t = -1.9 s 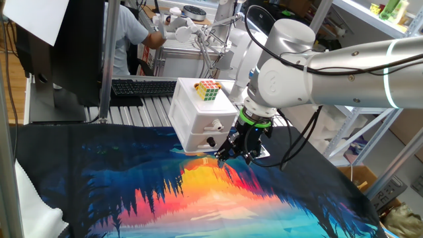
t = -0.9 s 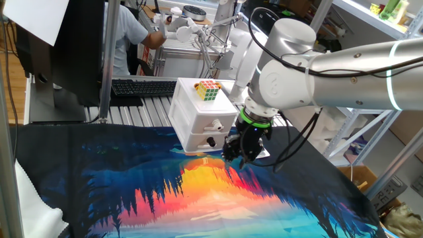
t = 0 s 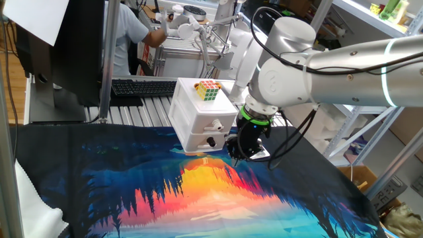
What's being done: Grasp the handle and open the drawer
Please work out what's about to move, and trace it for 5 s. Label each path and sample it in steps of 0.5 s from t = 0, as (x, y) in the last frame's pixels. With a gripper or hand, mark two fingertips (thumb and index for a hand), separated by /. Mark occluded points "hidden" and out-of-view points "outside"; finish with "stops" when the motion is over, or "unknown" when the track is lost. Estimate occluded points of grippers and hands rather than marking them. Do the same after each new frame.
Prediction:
gloved human hand: (167, 21)/(164, 15) (169, 18)/(168, 12) (169, 18)/(168, 12) (170, 20)/(169, 14) (170, 22)/(171, 16) (170, 21)/(171, 16) (170, 20)/(171, 15) (169, 19)/(171, 13) (170, 17)/(172, 13) (170, 16)/(174, 13) (170, 13)/(175, 11)
gripper: (233, 165)/(234, 165) (233, 166)/(235, 166) (233, 165)/(234, 166) (233, 166)/(235, 166) (243, 161)/(243, 161) (243, 161)/(243, 161) (239, 155)/(239, 155) (237, 150)/(237, 150) (237, 149)/(237, 149) (235, 146)/(235, 146) (236, 141)/(236, 141)

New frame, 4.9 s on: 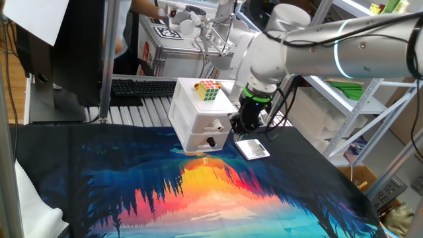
gloved human hand: (171, 13)/(175, 11) (169, 12)/(173, 11) (167, 10)/(171, 11) (166, 10)/(171, 11) (167, 9)/(172, 11) (165, 9)/(170, 11) (164, 9)/(169, 11) stops
gripper: (236, 140)/(236, 140) (229, 141)/(229, 141) (226, 142)/(226, 142) (224, 141)/(224, 141) (226, 137)/(226, 137) (219, 137)/(225, 138) (216, 137)/(226, 138) (216, 137)/(225, 138) (214, 135)/(223, 137) (217, 133)/(227, 135) (220, 134)/(226, 135)

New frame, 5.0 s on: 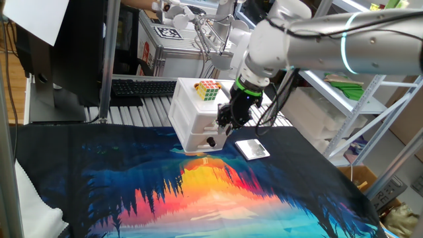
gloved human hand: (163, 6)/(169, 8) (161, 4)/(167, 6) (160, 3)/(166, 5) (165, 7)/(170, 9) (171, 17)/(177, 20) stops
gripper: (219, 133)/(226, 135) (222, 134)/(222, 134) (222, 134)/(222, 134) (222, 134)/(222, 134) (223, 134)/(223, 134) (223, 134)/(223, 134) (222, 133)/(222, 133) (220, 128)/(220, 128) (218, 123)/(220, 123) (219, 122)/(224, 121) (219, 122)/(224, 122)

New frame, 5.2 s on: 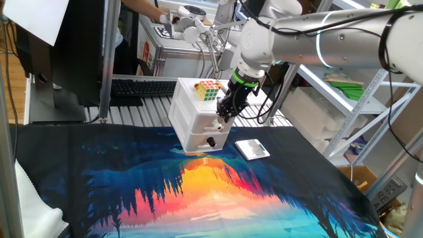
gripper: (219, 122)/(224, 122) (218, 122)/(223, 122) (216, 122)/(225, 123) (213, 124)/(222, 125) (212, 124)/(221, 125) (213, 125)/(220, 126) (214, 125)/(219, 126) (214, 125)/(219, 126) (215, 127)/(219, 127) stops

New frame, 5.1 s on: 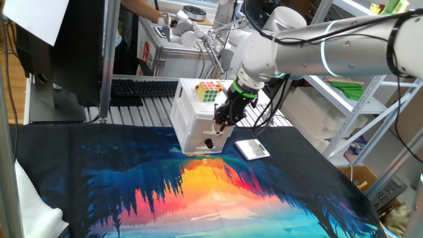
gripper: (215, 130)/(220, 130) (217, 130)/(217, 130) (214, 130)/(219, 131) (207, 131)/(220, 133) (209, 133)/(218, 132) (211, 133)/(219, 131) stops

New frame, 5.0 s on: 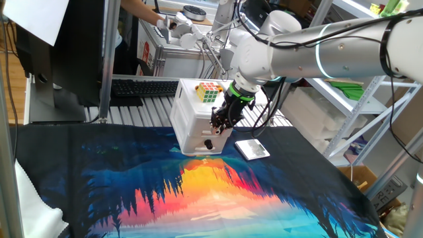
drawer with white knob: (206, 114) (206, 116) (206, 118) (207, 120) (207, 122) (208, 124) (208, 125) stops
gripper: (213, 133)/(218, 133) (212, 134)/(218, 134) (212, 135)/(217, 135) (211, 138)/(217, 139) (211, 139)/(216, 140) (212, 141)/(217, 142) (212, 143)/(218, 144) (212, 145)/(218, 145) stops

